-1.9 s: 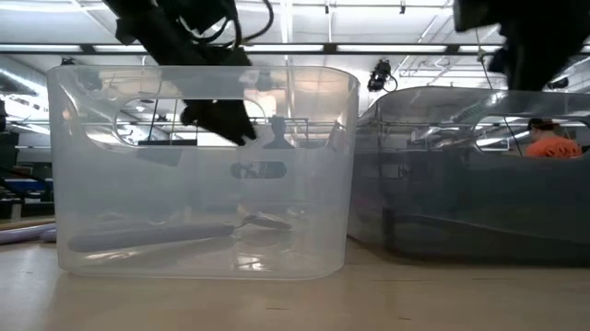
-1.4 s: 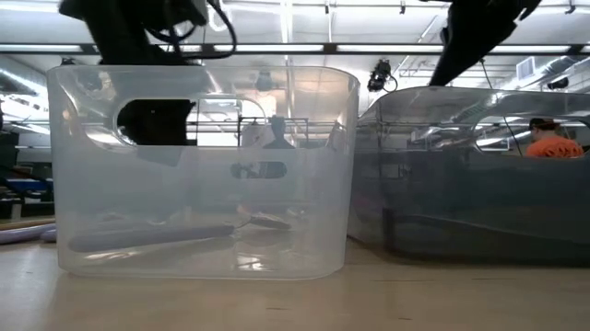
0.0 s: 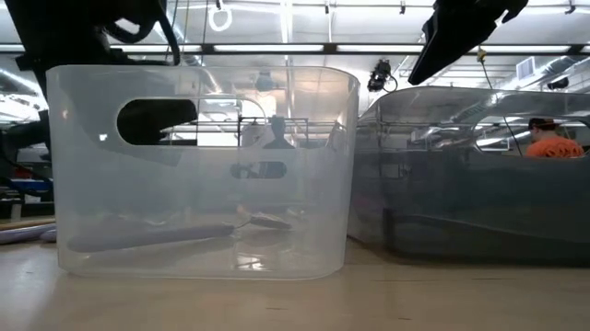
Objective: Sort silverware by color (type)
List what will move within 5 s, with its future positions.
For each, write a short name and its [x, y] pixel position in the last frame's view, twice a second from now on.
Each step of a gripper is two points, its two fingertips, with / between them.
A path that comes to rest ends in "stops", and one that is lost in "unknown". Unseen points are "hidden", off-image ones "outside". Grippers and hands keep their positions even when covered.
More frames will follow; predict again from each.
purple-handled spoon: [115, 231] [105, 230] [98, 226] [106, 203] [148, 136] [221, 66] [228, 102] [223, 146] [207, 169] [198, 188] [211, 211]
robot's left gripper: [120, 212]/[140, 212] [110, 238]/[129, 241] [115, 239]/[121, 240] [126, 209]/[132, 210] [135, 142]/[140, 143] [245, 61]/[252, 57] [255, 105]/[264, 100] [241, 149]/[250, 147] [231, 179]/[241, 178] [210, 190]/[229, 187] [211, 164]/[232, 160]
robot's right gripper: [413, 84]/[411, 85] [412, 82]/[409, 83] [415, 109]/[412, 110] [415, 113]/[411, 113] [415, 108]/[410, 109] [427, 105]/[420, 106] [466, 106]/[454, 106] [471, 89]/[457, 92] [479, 104]/[464, 106] [506, 98]/[486, 100] [506, 98]/[486, 100]

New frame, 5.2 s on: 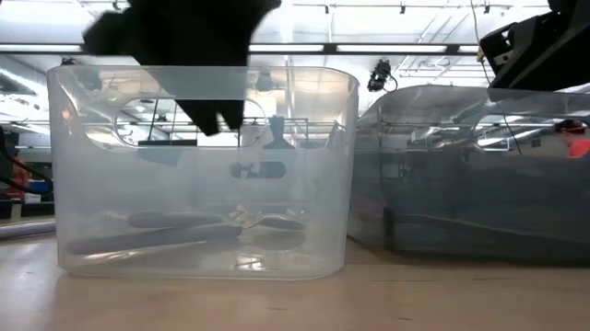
purple-handled spoon: [216, 221] [216, 221] [216, 221] [214, 221] [206, 221] [199, 222] stops
purple-handled spoon: [44, 229] [44, 229] [44, 229] [44, 229] [44, 229] [44, 229] [44, 229] [44, 229] [46, 227] [61, 203] [142, 129]
robot's left gripper: [213, 134]/[234, 129] [122, 109]/[139, 109] [69, 146]/[86, 152] [47, 171]/[58, 177] [52, 183]/[59, 184] [27, 204]/[51, 211] [28, 228]/[55, 229] [39, 241]/[60, 243] [48, 238]/[56, 239] [88, 202]/[95, 202] [138, 138]/[145, 136]
robot's right gripper: [506, 97]/[487, 100] [519, 93]/[497, 96] [524, 92]/[501, 96] [553, 91]/[523, 97] [579, 98]/[545, 102] outside/[568, 100] outside/[581, 99] outside/[572, 105] outside/[573, 106] outside/[586, 107] outside/[588, 106]

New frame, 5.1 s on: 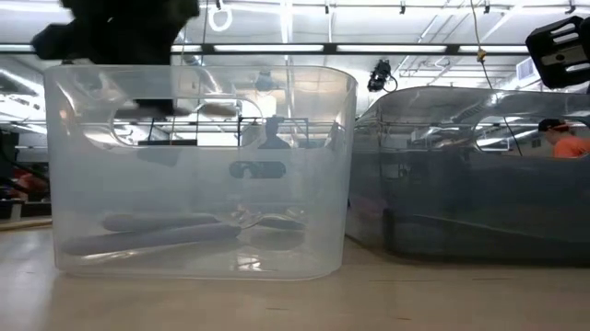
purple-handled spoon: [161, 112] [249, 81] [230, 118] [218, 175] [208, 180] [198, 194] [194, 231] [200, 235] stops
robot's left gripper: [161, 118]/[168, 116] [253, 84]/[260, 77] [241, 121]/[250, 115] [226, 174]/[235, 170] [215, 179]/[223, 176] [200, 189]/[211, 185] [190, 192]/[219, 182] [179, 139]/[203, 131] [82, 150]/[100, 155] [50, 167]/[68, 173] [49, 194]/[67, 200]
robot's right gripper: outside/[588, 106] outside outside outside outside outside outside outside outside outside outside

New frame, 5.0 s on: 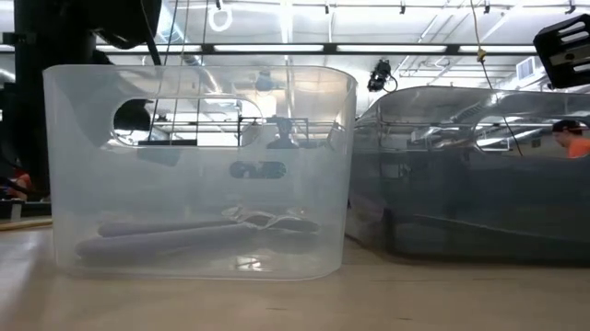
gold spoon: [41, 222] [41, 222] [41, 222] [41, 222] [57, 212] [136, 166] [244, 93] [292, 43] [309, 25] [323, 6] hidden
robot's left gripper: [49, 194]/[67, 200] [60, 211]/[76, 216] [76, 217]/[90, 222] [69, 226]/[78, 227] [85, 217]/[85, 218] [172, 155]/[172, 155] [276, 65]/[276, 65] [309, 18]/[309, 18] outside outside outside
robot's right gripper: outside outside outside outside outside outside [473, 66]/[459, 73] [394, 28]/[387, 43] outside/[370, 9] outside outside

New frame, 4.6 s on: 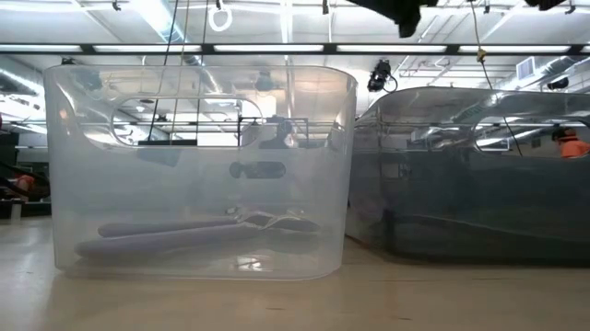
gold spoon: [325, 2] hidden hidden hidden [364, 23] [398, 57] [451, 63] [499, 58] [530, 69] [552, 86] [566, 117]
robot's left gripper: outside outside outside outside outside [281, 16]/outside [273, 34]/[265, 16] [273, 34]/[266, 14] [268, 31]/[261, 10] [265, 41]/[258, 23] [265, 42]/[258, 25]
robot's right gripper: outside outside outside outside [343, 17]/[343, 20] [393, 83]/[393, 87] [453, 84]/[454, 87] [500, 69]/[500, 72] [552, 84]/[552, 87] outside outside

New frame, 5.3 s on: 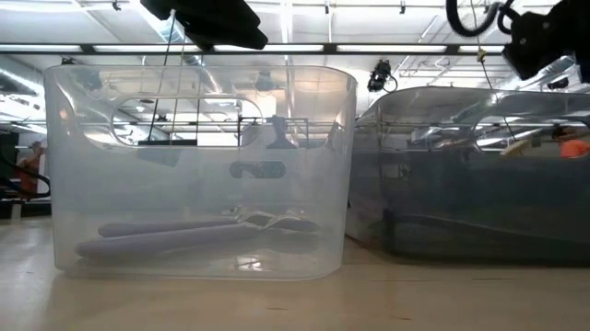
gold spoon: [570, 131] hidden hidden hidden [493, 230] stops
robot's left gripper: [265, 42]/[258, 25] [262, 47]/[255, 31] [257, 53]/[249, 38] [256, 54]/[248, 39] [256, 54]/[248, 39] [251, 68]/[244, 54] [256, 92]/[250, 90] [238, 115]/[235, 113] [209, 104]/[204, 102] [213, 113]/[212, 112] [212, 122]/[212, 122]
robot's right gripper: outside outside outside outside outside [514, 81]/[512, 83] [400, 94]/[403, 96] [334, 101]/[338, 104] [296, 99]/[307, 106] [285, 118]/[297, 123] [284, 164]/[298, 167]

